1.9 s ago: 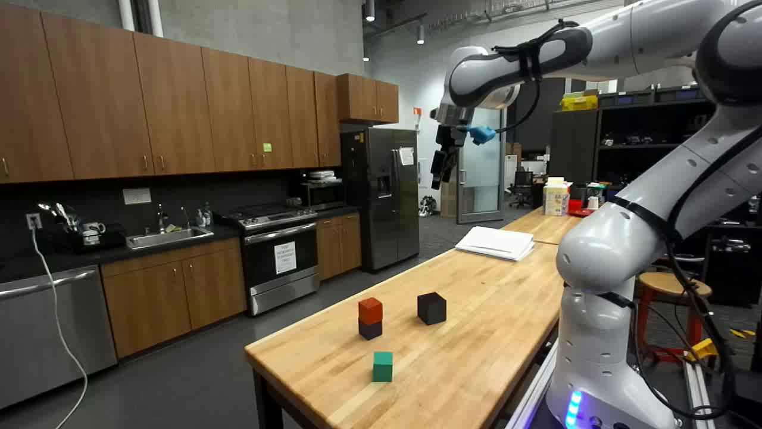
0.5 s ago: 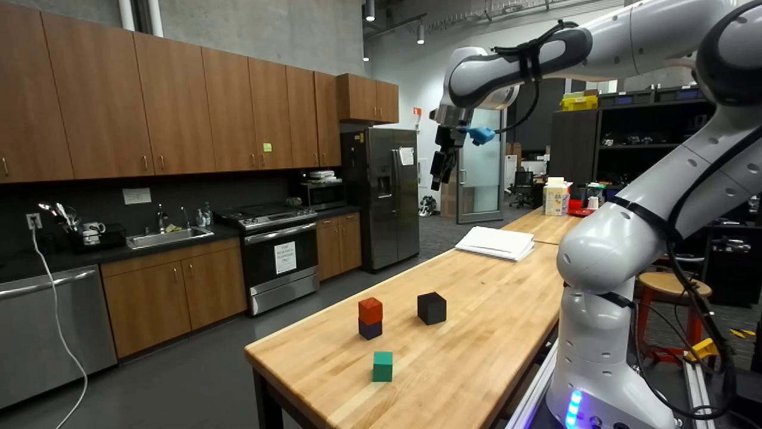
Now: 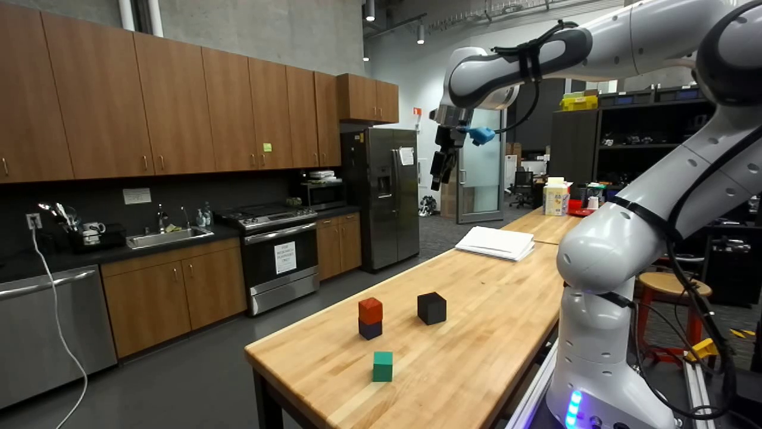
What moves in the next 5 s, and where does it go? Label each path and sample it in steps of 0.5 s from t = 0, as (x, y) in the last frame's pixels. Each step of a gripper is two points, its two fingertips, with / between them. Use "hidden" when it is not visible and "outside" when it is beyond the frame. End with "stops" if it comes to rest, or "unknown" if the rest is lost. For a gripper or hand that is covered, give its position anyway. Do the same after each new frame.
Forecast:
gripper: (444, 185)/(435, 191) (444, 185)/(435, 191) (442, 189)/(434, 196) (434, 202)/(430, 211) (432, 226)/(432, 235) (426, 251)/(432, 263) (414, 266)/(425, 281) (400, 285)/(410, 304) (390, 309)/(394, 332) (387, 326)/(386, 350) (384, 329)/(381, 353)

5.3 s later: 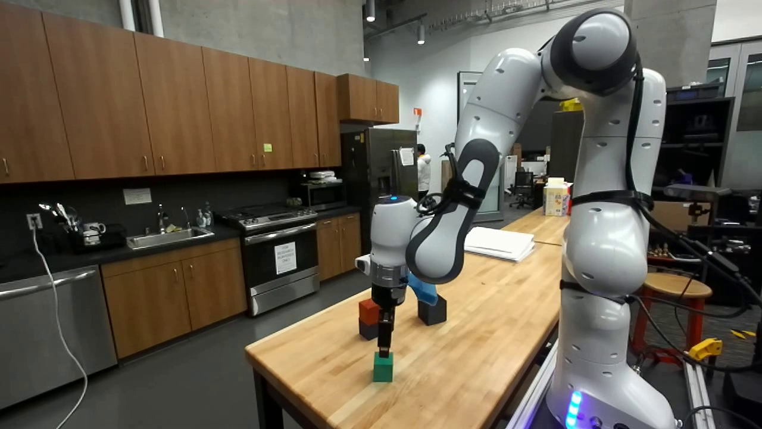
green cube: (382, 367) (382, 367) (382, 367) (382, 368) (382, 368) (382, 352) (384, 319) (392, 287) (404, 268) (421, 266) (430, 268)
gripper: (386, 331)/(383, 355) (390, 341)/(388, 366) (389, 349)/(387, 374) (385, 359)/(383, 380) (384, 365)/(383, 379) (381, 353)/(379, 366) (384, 318)/(382, 329) (394, 286)/(391, 295) (406, 269)/(401, 275) (426, 267)/(419, 273) (435, 269)/(426, 275)

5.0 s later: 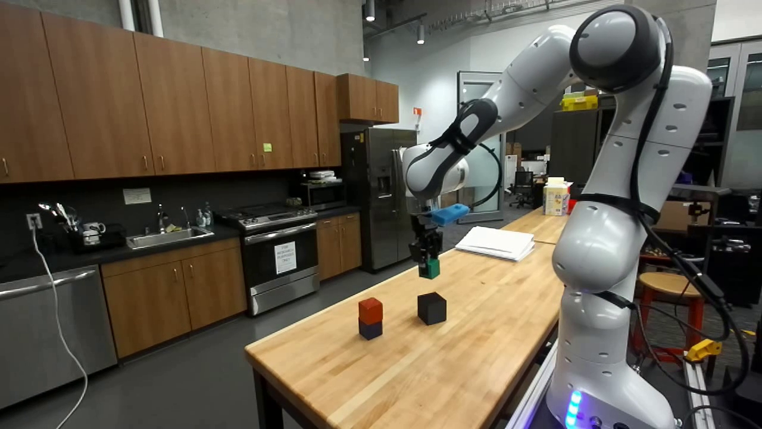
gripper: (435, 269)/(426, 275) (437, 275)/(427, 279) (436, 279)/(425, 283) stops

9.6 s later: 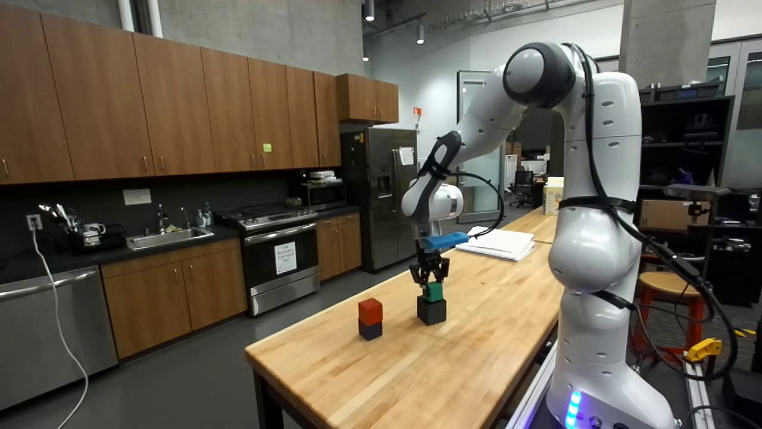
gripper: (439, 293)/(428, 296) (436, 292)/(425, 296) (435, 292)/(422, 296) (441, 289)/(420, 296) (438, 284)/(418, 292) (434, 275)/(415, 284) (425, 269)/(407, 278) (418, 268)/(400, 278) (414, 275)/(397, 287) (410, 282)/(395, 295) (408, 286)/(390, 300)

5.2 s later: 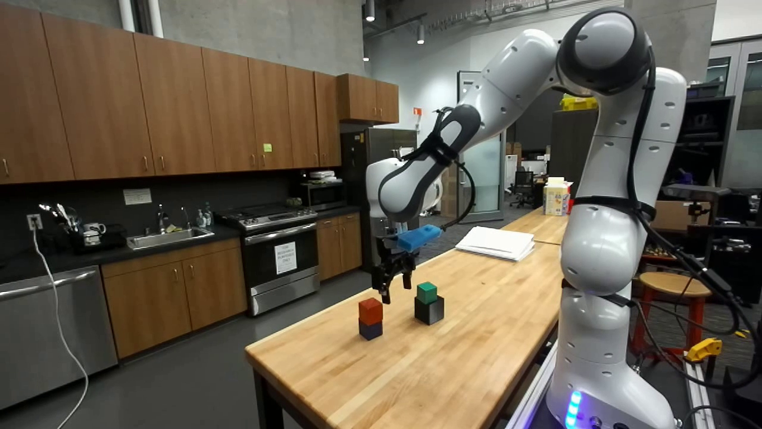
red cube: (370, 311) (370, 311) (370, 311) (370, 311) (370, 311) (370, 311) (372, 308) (373, 299) (379, 285) (388, 274) (397, 263)
gripper: (407, 289)/(388, 303) (398, 302)/(377, 315) (385, 305)/(363, 317) (384, 299)/(361, 312) (383, 301)/(360, 314) (384, 303)/(361, 315) (381, 310)/(368, 317) (381, 300)/(367, 307) (386, 285)/(373, 291) (392, 269)/(380, 275) (404, 260)/(393, 265)

